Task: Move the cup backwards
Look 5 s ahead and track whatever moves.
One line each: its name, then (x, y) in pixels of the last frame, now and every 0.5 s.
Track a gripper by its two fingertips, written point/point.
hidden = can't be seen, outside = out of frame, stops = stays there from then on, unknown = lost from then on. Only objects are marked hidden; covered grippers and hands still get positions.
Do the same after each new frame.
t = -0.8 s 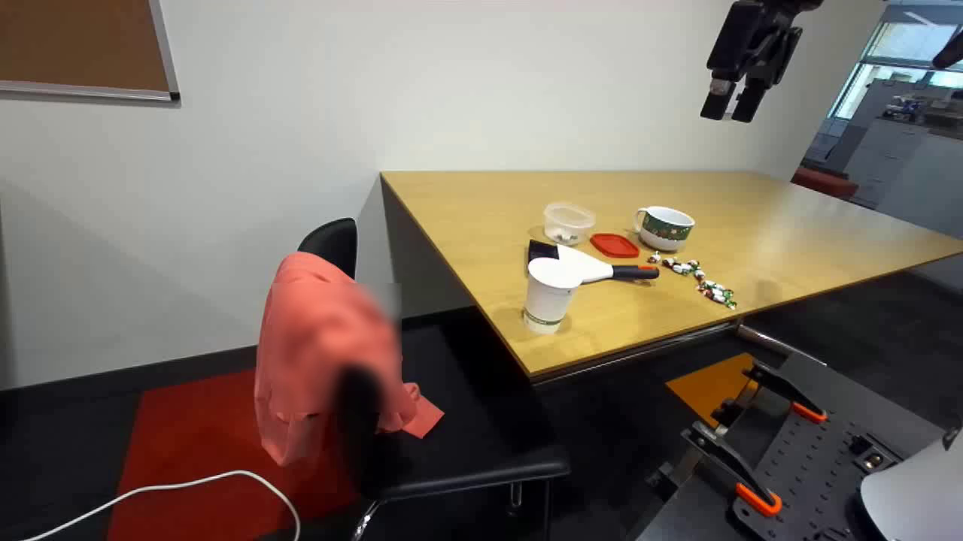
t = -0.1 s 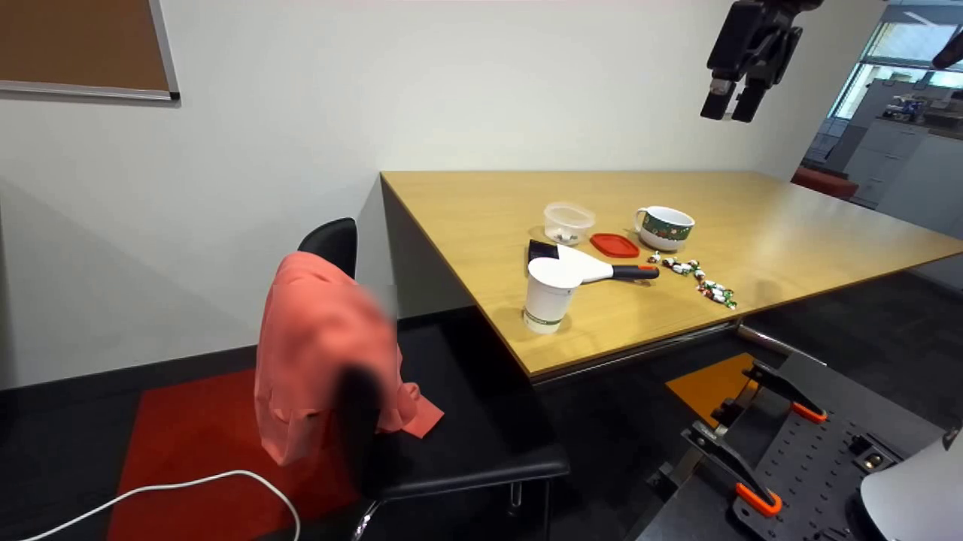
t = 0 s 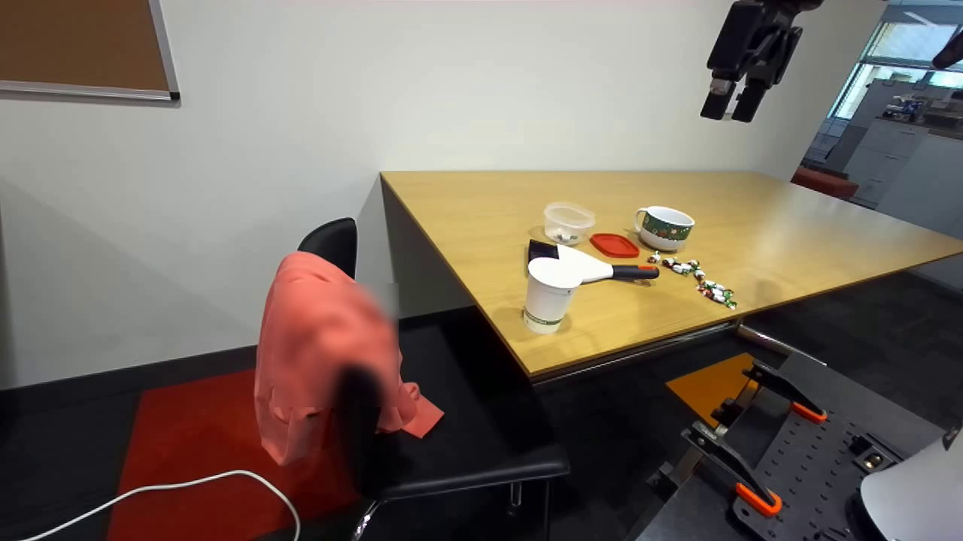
white paper cup: (549, 295) (549, 295) (549, 295) (549, 295) (549, 295) (549, 295) (549, 295) (549, 295) (542, 292) (522, 265) (507, 187)
gripper: (737, 120)/(710, 117) (704, 111)/(676, 108) (697, 120)/(667, 117) (647, 173)/(614, 175) (630, 238)/(597, 246) (629, 238)/(597, 246) (605, 253)/(570, 259) (583, 270)/(546, 276) (562, 284)/(546, 287) (539, 262)/(539, 262) (526, 181)/(525, 181)

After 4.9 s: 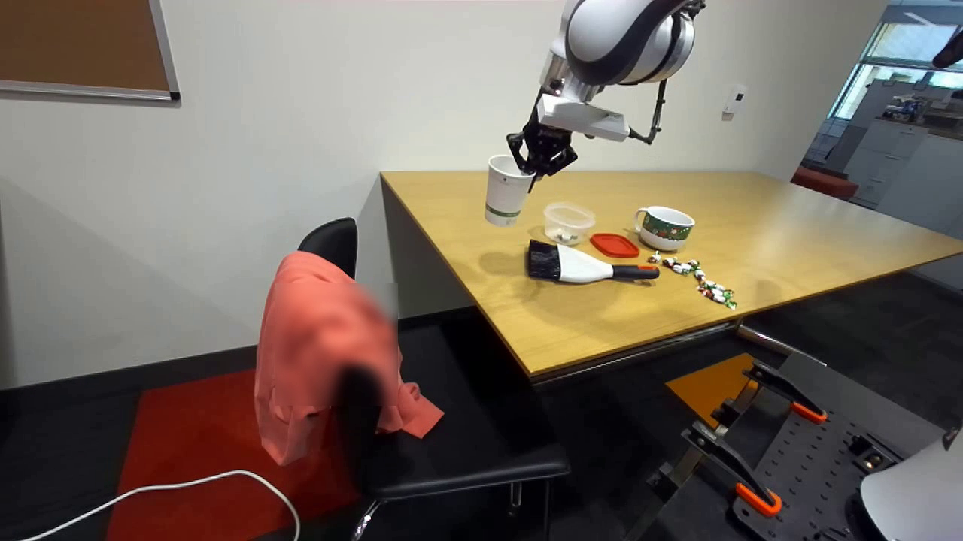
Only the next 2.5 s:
white paper cup: (507, 189) (508, 174) (498, 181) (487, 189) (484, 203) (482, 218)
gripper: (525, 189)/(524, 189) (525, 172)/(525, 172) (523, 181)/(522, 181) (503, 192)/(502, 191) (499, 202)/(498, 202) (502, 217)/(498, 216)

